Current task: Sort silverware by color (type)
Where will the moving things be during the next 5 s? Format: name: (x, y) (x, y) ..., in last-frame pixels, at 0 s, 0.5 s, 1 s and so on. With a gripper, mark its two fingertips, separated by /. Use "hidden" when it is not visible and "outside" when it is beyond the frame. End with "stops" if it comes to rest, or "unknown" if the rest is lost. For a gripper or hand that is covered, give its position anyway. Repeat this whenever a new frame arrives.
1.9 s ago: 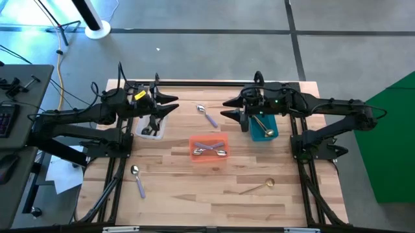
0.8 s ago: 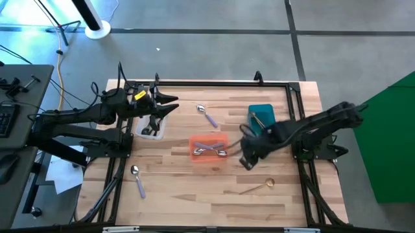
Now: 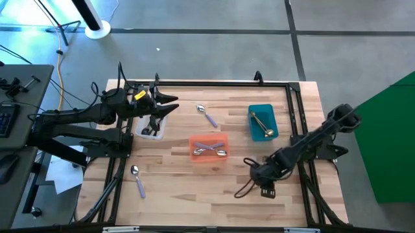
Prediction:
gold spoon: hidden hidden hidden hidden hidden hidden hidden (235, 162) (207, 121) (205, 108) (205, 106)
robot's right gripper: (264, 188)/(264, 179) (263, 190)/(262, 182) (261, 185)/(261, 181) (261, 183)/(261, 179) (262, 180)/(262, 180) (262, 181)/(262, 181) (257, 181)/(257, 181) (233, 163)/(233, 163) (208, 122)/(208, 122) (205, 111)/(205, 111) (206, 108)/(206, 108)

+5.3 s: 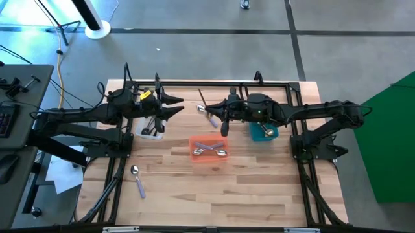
gold spoon: (206, 105) (206, 105) (206, 105) (206, 105) (206, 106) (206, 107) (217, 103) (238, 98) (254, 104) (259, 111) (259, 116)
robot's right gripper: (206, 108)/(206, 108) (206, 107)/(206, 107) (206, 107)/(206, 107) (206, 108)/(206, 108) (206, 109)/(206, 109) (206, 110)/(206, 110) (217, 104)/(217, 104) (234, 102)/(234, 102) (259, 111)/(259, 111) (266, 126)/(266, 126) (266, 129)/(266, 129)

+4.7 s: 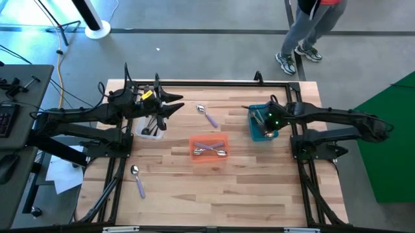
gold spoon: (258, 113) (259, 116) hidden hidden hidden hidden (263, 121) stops
robot's left gripper: (184, 97)/(185, 103) (184, 97)/(185, 103) (184, 97)/(185, 103) (184, 97)/(185, 103) (184, 97)/(185, 103) (184, 97)/(185, 103) (184, 97)/(185, 103) (184, 97)/(184, 103) (182, 99)/(183, 105) (184, 107)/(184, 113) (184, 107)/(184, 113)
robot's right gripper: (266, 127)/(266, 127) (265, 128)/(265, 128) (262, 127)/(262, 127) (260, 128)/(261, 128) (259, 129)/(261, 128) (259, 130)/(264, 128) (257, 118)/(262, 116) (248, 94)/(249, 91) (232, 116)/(231, 108) stops

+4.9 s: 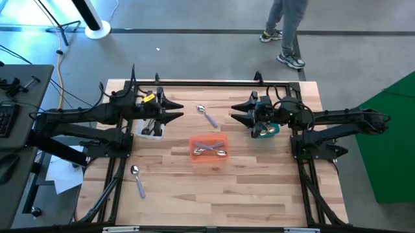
robot's left gripper: (184, 107)/(184, 113) (184, 107)/(184, 113) (184, 107)/(184, 113) (184, 107)/(184, 113) (177, 102)/(177, 108) stops
robot's right gripper: (231, 115)/(231, 108) (231, 115)/(231, 108) (231, 115)/(231, 108) (231, 114)/(231, 107) (217, 106)/(219, 100) (205, 106)/(210, 103) (205, 115)/(210, 112) (206, 118)/(211, 114) (211, 118)/(211, 118) (210, 118)/(210, 118) (210, 109)/(210, 108)

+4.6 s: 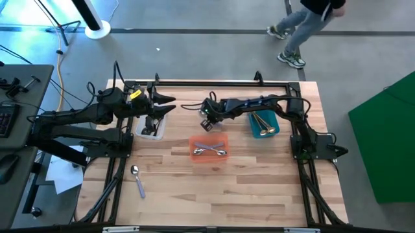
purple-handled spoon: (210, 118) (215, 116) (220, 115) (226, 113) (226, 109) (226, 109) (226, 109) (224, 112) (222, 114) (217, 123) (207, 142)
robot's right gripper: (210, 118)/(211, 118) (213, 107)/(213, 106) (229, 110)/(230, 110) (226, 114)/(226, 113) (227, 111)/(227, 110) (227, 111)/(227, 110) (227, 111)/(227, 110) (227, 111)/(227, 111) (227, 112)/(227, 111) (216, 126)/(216, 126) (208, 143)/(208, 142)

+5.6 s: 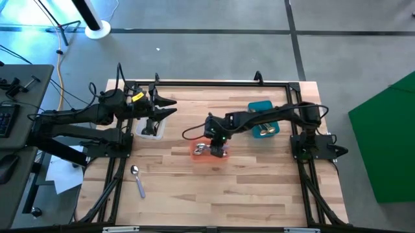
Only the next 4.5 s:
robot's right gripper: (211, 146)/(211, 145) (212, 146)/(213, 145) (211, 145)/(212, 144) (211, 146)/(212, 143) (207, 146)/(209, 141) (210, 136)/(210, 130) (230, 125)/(231, 120) (230, 113)/(231, 107) (232, 108)/(232, 102) (231, 109)/(231, 103)

